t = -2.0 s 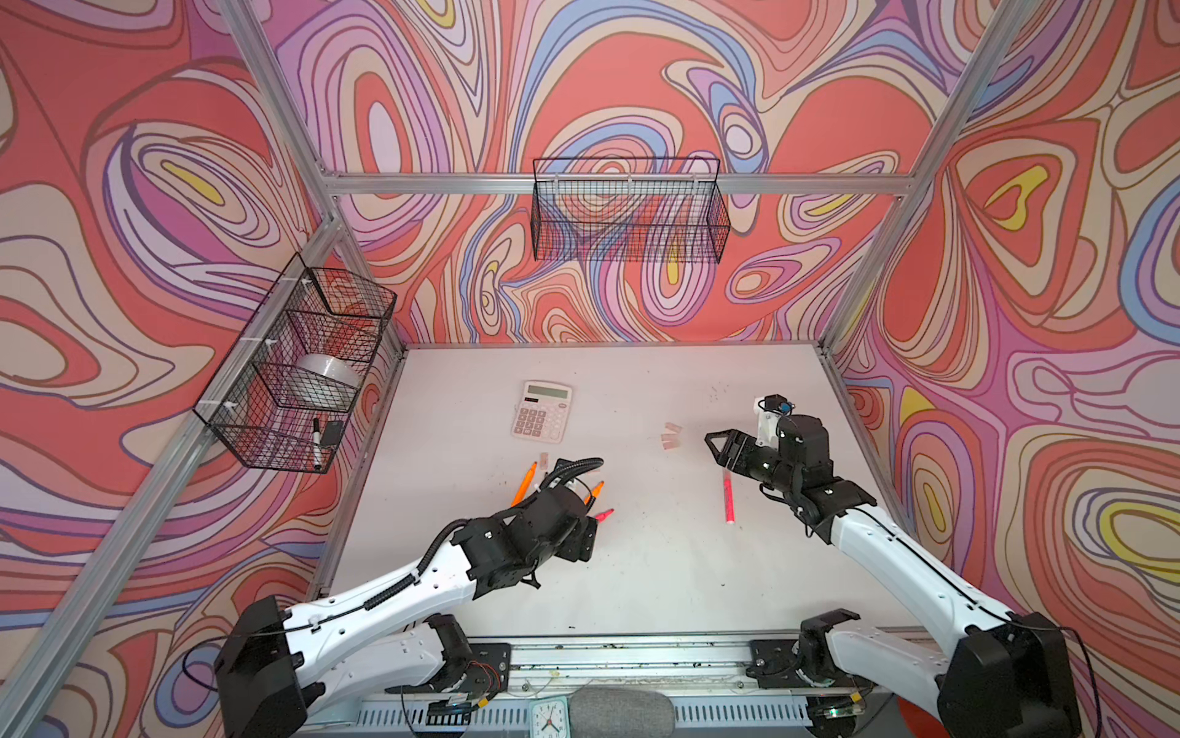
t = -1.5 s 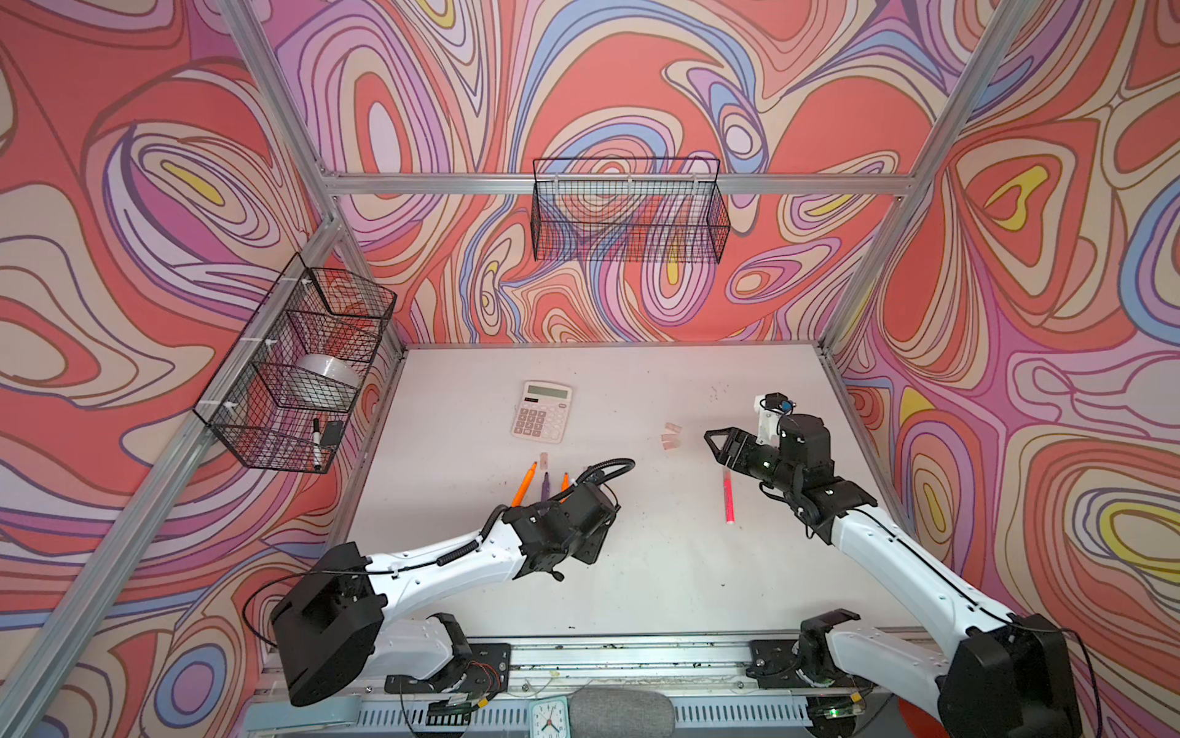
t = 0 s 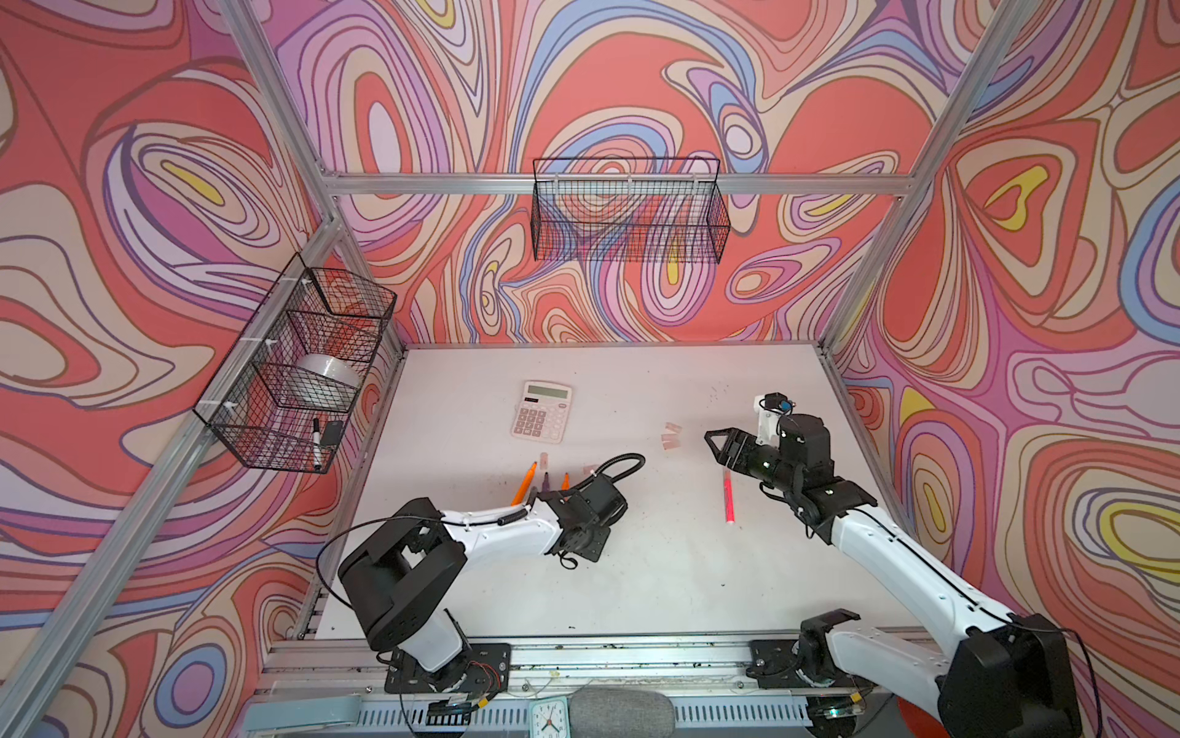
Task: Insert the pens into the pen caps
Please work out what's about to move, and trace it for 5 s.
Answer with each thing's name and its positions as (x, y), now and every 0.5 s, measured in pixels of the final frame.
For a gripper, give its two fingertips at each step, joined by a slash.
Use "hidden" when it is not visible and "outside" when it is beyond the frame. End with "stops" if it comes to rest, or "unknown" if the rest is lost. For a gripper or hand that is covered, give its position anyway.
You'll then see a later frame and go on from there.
pink highlighter pen: hidden hidden (621, 518) (663, 453) (636, 459) (642, 468) (655, 464) (646, 473) (634, 479) (626, 484) (616, 483)
robot's left gripper: (581, 534)/(591, 539) (586, 535)/(594, 539) (610, 533)/(615, 535) (655, 466)/(660, 468) (627, 473)/(631, 477) (636, 481)/(640, 485) (647, 480)/(651, 484) (646, 482)/(653, 490) (640, 487)/(645, 492) stops
robot's right gripper: (707, 434)/(729, 443) (707, 435)/(730, 443) (709, 433)/(729, 440) (708, 434)/(725, 439) (647, 450)/(663, 446) (645, 457)/(660, 453) (642, 460)/(644, 459) (625, 470)/(628, 469) (610, 474)/(613, 472) stops

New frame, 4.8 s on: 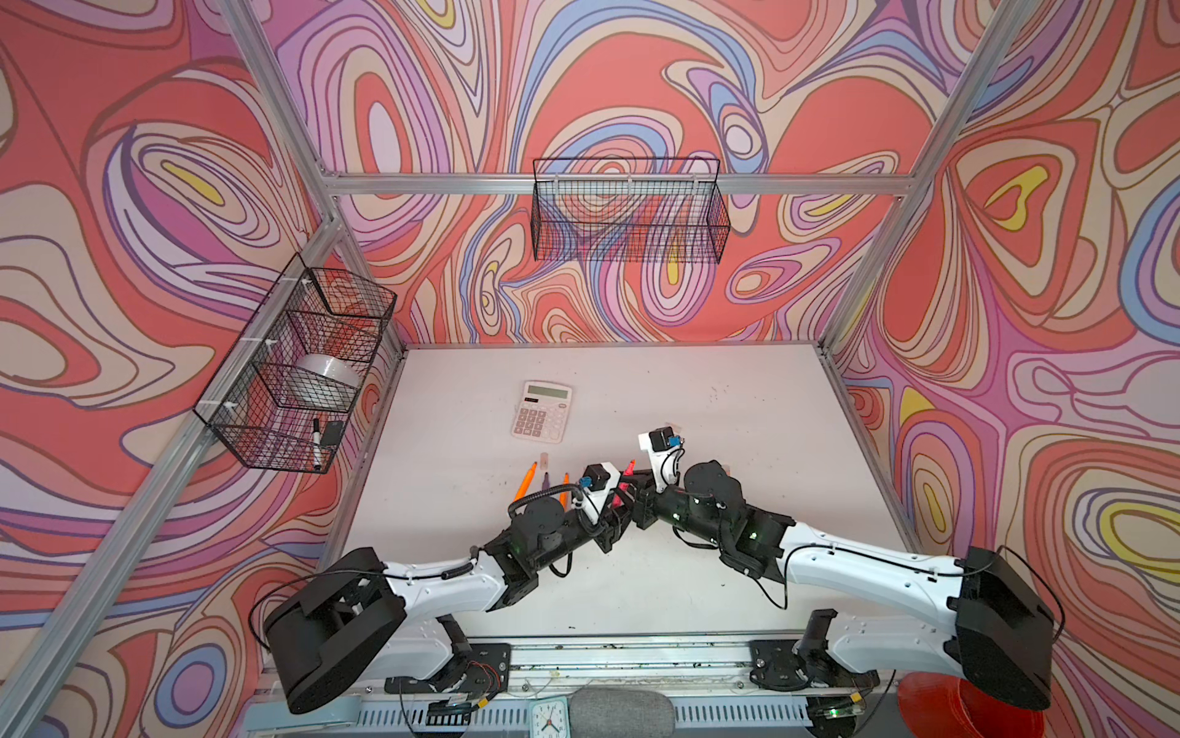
pink highlighter pen: (623, 485) (605, 481) (588, 476) (572, 470) (558, 465) stops
robot's left gripper: (631, 487)/(644, 502) (633, 489)/(638, 494) (599, 477)/(604, 480) (574, 464)/(580, 466) (563, 462)/(570, 464) stops
robot's right gripper: (609, 479)/(613, 477) (609, 479)/(613, 477) (617, 471)/(645, 457) (617, 466)/(646, 460) (588, 479)/(607, 477) (575, 477)/(593, 476) (567, 464)/(587, 462) (561, 450)/(579, 447) (566, 444)/(577, 442) stops

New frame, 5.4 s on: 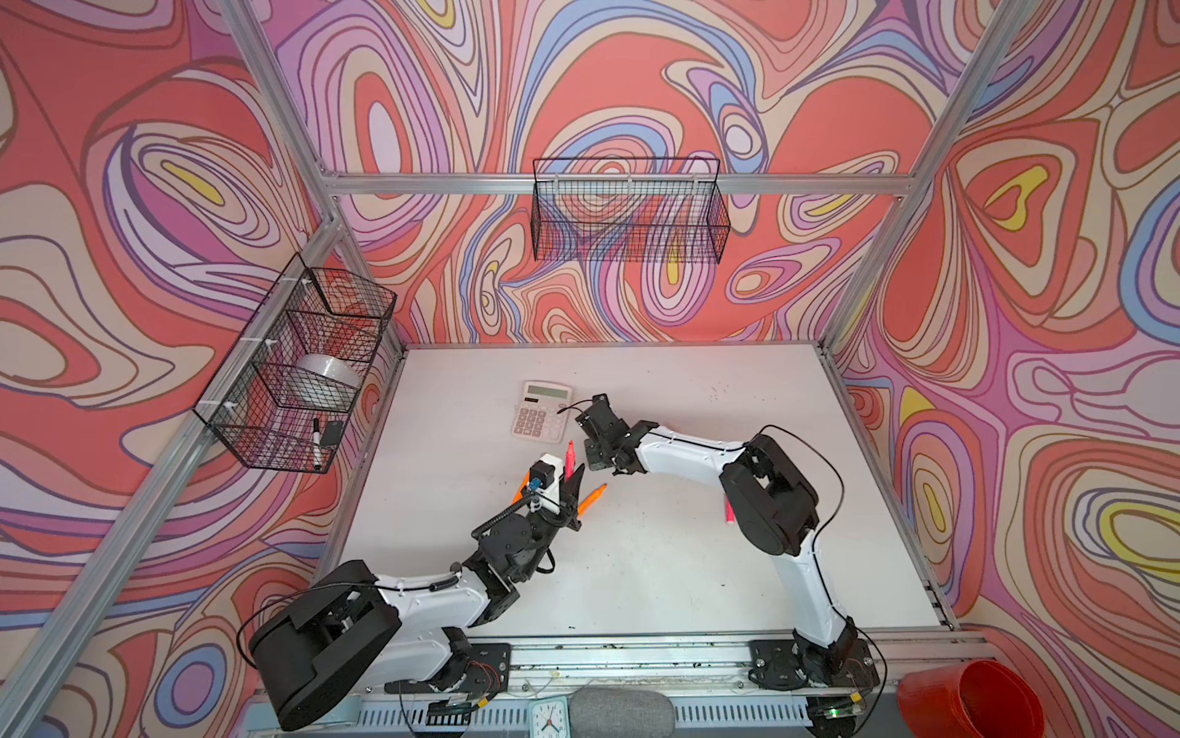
pink highlighter pen: (570, 463) (588, 463) (611, 484) (616, 486) (616, 487) stops
robot's left gripper: (577, 463)/(583, 466) (599, 465)/(604, 468) (625, 487)/(629, 493) stops
robot's right gripper: (602, 448)/(605, 447) (654, 413)/(658, 412) (638, 429)/(640, 426) (620, 443)/(621, 440) (613, 446)/(614, 443) (612, 445)/(613, 442) (604, 449)/(605, 446) (598, 475)/(606, 455) (609, 451)/(621, 430) (611, 452)/(615, 447) (607, 455)/(610, 452)

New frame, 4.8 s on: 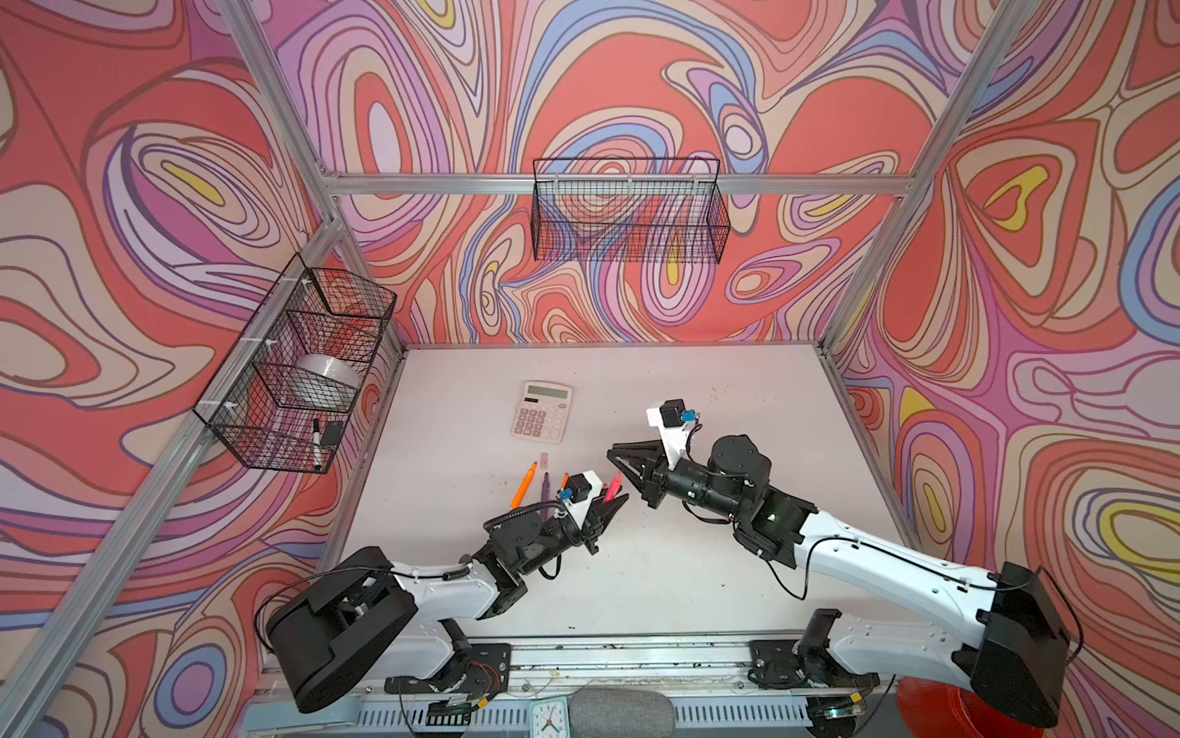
robot's right gripper: (608, 453)/(611, 450) (605, 456)/(608, 454) (601, 460)/(606, 458) (589, 486)/(604, 475) (596, 477)/(608, 468) (596, 461)/(603, 456) (603, 455)/(608, 452) (604, 465)/(610, 462) (598, 476)/(613, 466) (593, 465)/(609, 455) (594, 456)/(597, 455)

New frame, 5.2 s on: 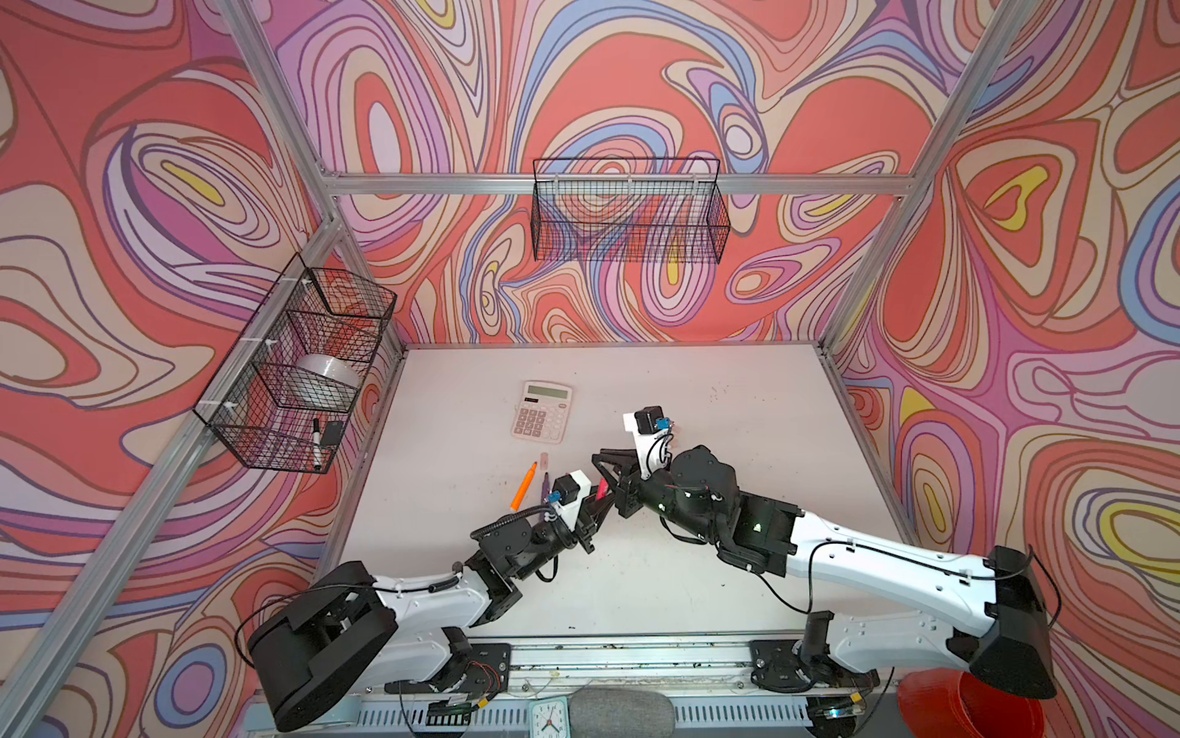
pink highlighter pen: (599, 493) (610, 469) (608, 468) (607, 467) (603, 455) (603, 438) (600, 449) (608, 495) (661, 523) (699, 533) (706, 512)
robot's left gripper: (615, 484)/(620, 489) (621, 454)/(626, 459) (623, 452)/(628, 457) (621, 456)/(625, 462) (617, 443)/(621, 449) (622, 419)/(627, 424) (619, 427)/(623, 433) (585, 458)/(613, 492) (545, 453)/(586, 458) (507, 450)/(553, 432) (491, 463)/(537, 446)
robot's right gripper: (594, 458)/(597, 456) (609, 433)/(613, 432) (611, 427)/(614, 426) (607, 436)/(611, 435) (602, 426)/(606, 425) (602, 410)/(606, 410) (596, 420)/(600, 420) (599, 477)/(603, 475) (659, 488)/(663, 488) (692, 494)/(697, 494) (695, 471)/(700, 472)

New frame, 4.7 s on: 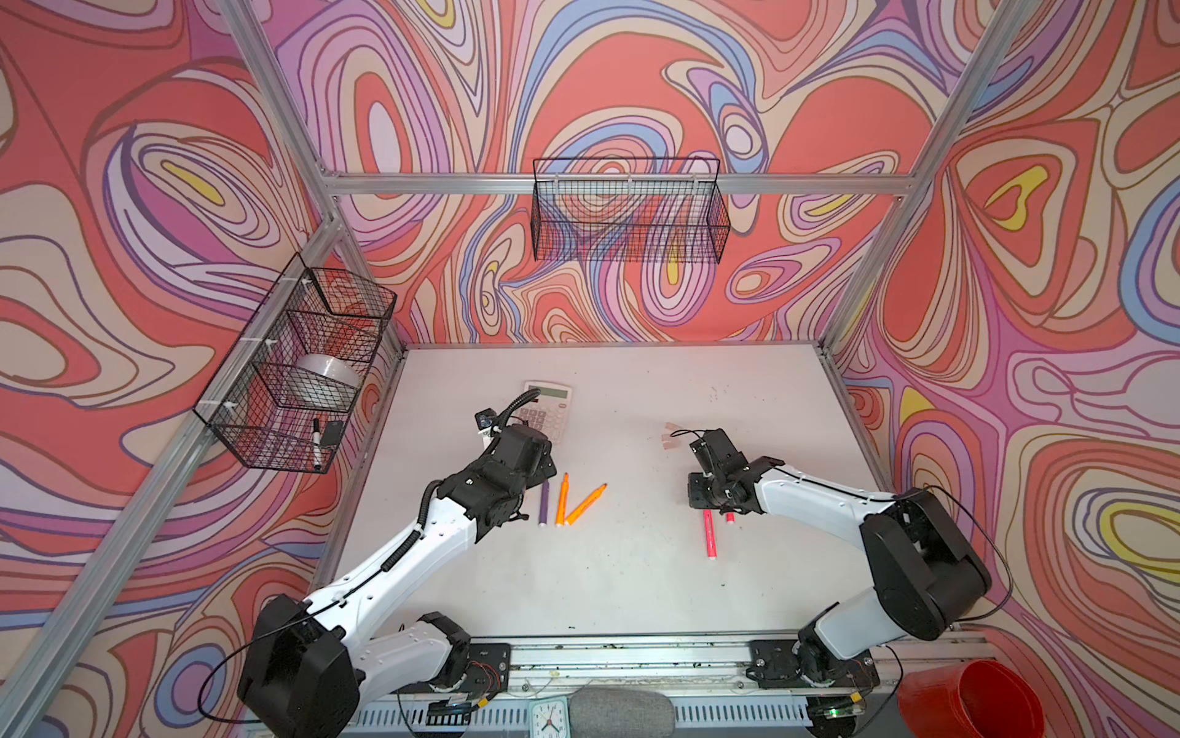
pink highlighter pen: (710, 531) (704, 499) stops
robot's left gripper: (493, 469)/(539, 450) (504, 463)/(550, 452) (512, 485)/(544, 474) (534, 469)/(560, 465) (533, 467)/(553, 465) (549, 463)/(564, 462) (558, 465)/(575, 464) (574, 471)/(589, 470) (585, 462)/(602, 461) (591, 481)/(620, 488) (573, 512)/(599, 524)
robot's right gripper: (699, 493)/(704, 493) (692, 461)/(701, 462) (700, 437)/(723, 440) (673, 444)/(693, 446) (665, 458)/(683, 458) (663, 462)/(680, 462) (663, 463)/(681, 463) (663, 463)/(681, 463) (665, 464)/(682, 464) (672, 466)/(690, 467) (677, 476)/(695, 476)

